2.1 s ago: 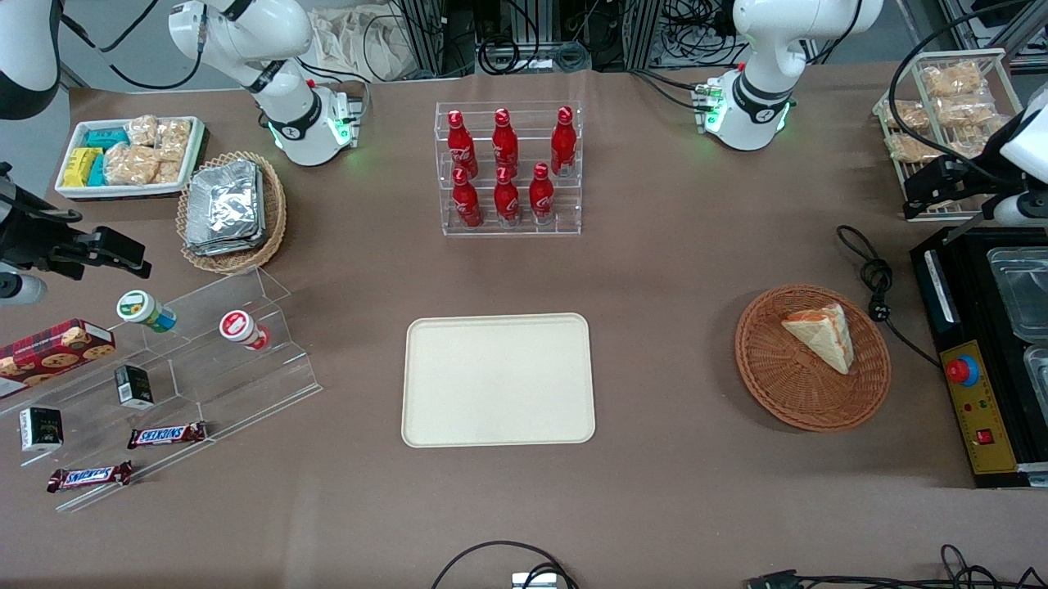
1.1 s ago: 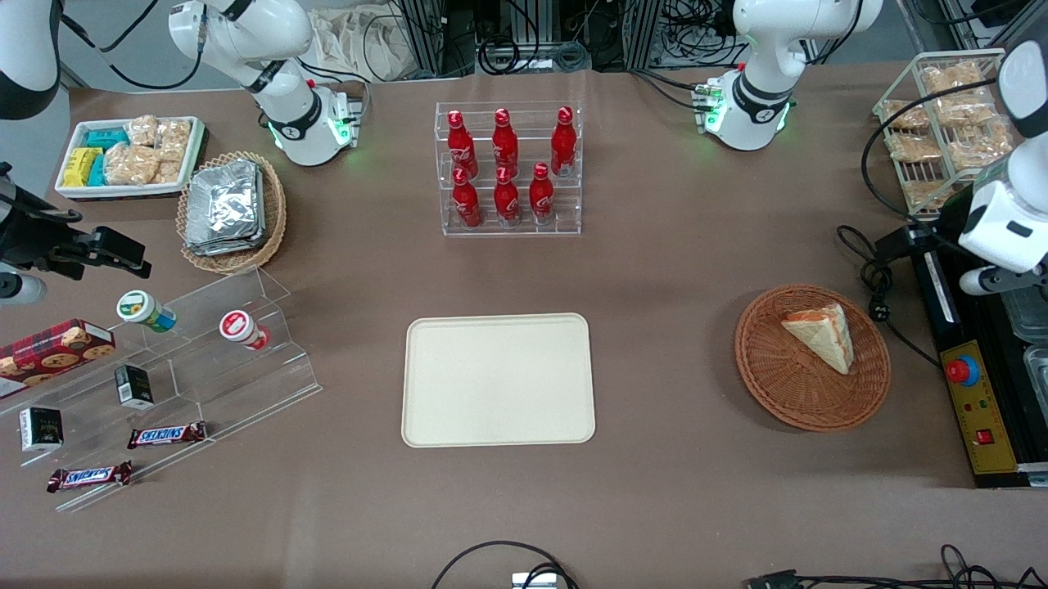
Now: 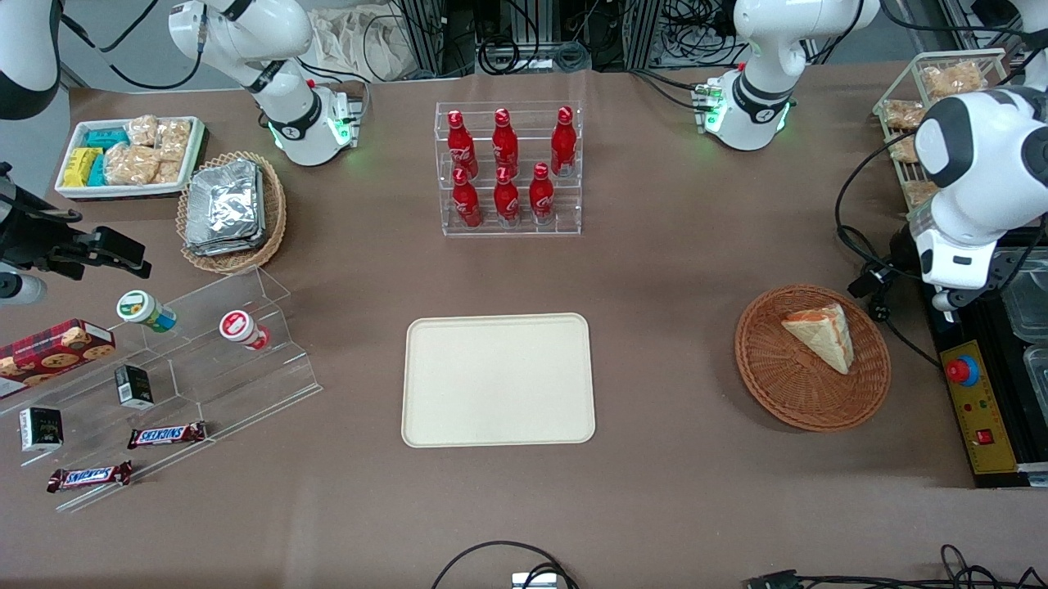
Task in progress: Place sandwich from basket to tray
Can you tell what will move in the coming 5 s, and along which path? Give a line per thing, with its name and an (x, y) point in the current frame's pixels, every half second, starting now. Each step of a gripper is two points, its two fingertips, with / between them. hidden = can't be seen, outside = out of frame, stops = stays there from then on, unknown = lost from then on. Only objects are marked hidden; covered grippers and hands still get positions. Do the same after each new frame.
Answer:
triangular sandwich: (822, 335) (822, 335) (822, 335) (822, 335) (822, 335) (821, 336) (819, 337) (802, 338) (762, 340) (728, 344) (700, 353)
gripper: (853, 292)/(890, 265) (839, 311)/(871, 282) (830, 323)/(858, 293) (821, 331)/(847, 300) (814, 337)/(839, 306) (813, 336)/(831, 315) (819, 331)/(824, 324) (802, 323)/(807, 319) (760, 323)/(767, 320) (725, 325)/(734, 323) (701, 327)/(710, 326)

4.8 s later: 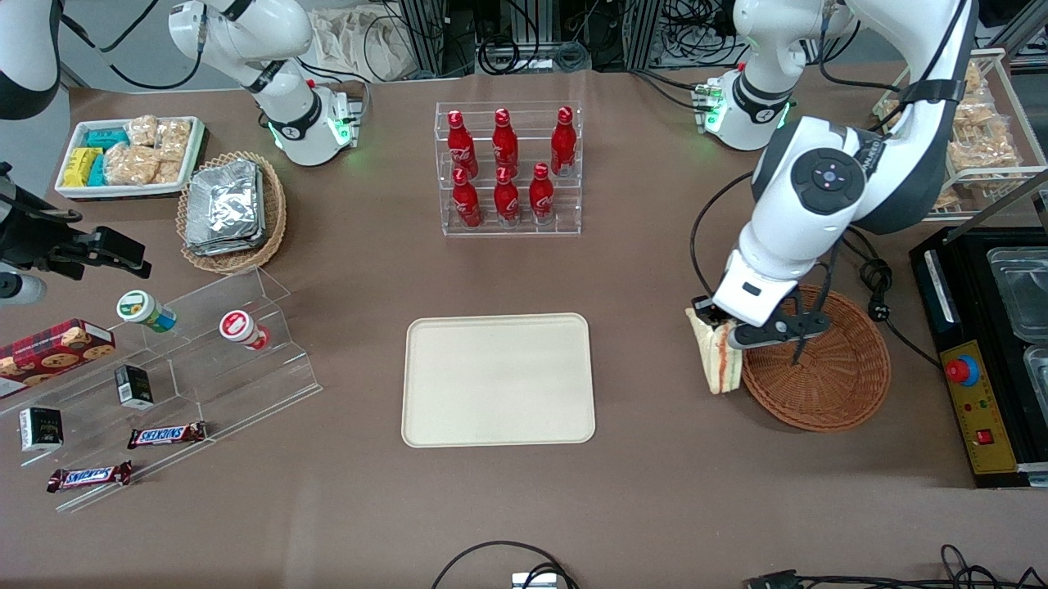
triangular sandwich: (716, 349) (680, 360) (624, 370) (590, 372) (564, 373) (555, 373) stops
gripper: (715, 327)/(724, 325) (678, 334)/(687, 334) (625, 339)/(635, 340) (583, 346)/(591, 346) (564, 349)/(572, 350) (554, 353)/(562, 353) (551, 355)/(564, 355) (537, 358)/(568, 357) (530, 371)/(575, 364) (606, 398)/(655, 378) (699, 393)/(748, 362)

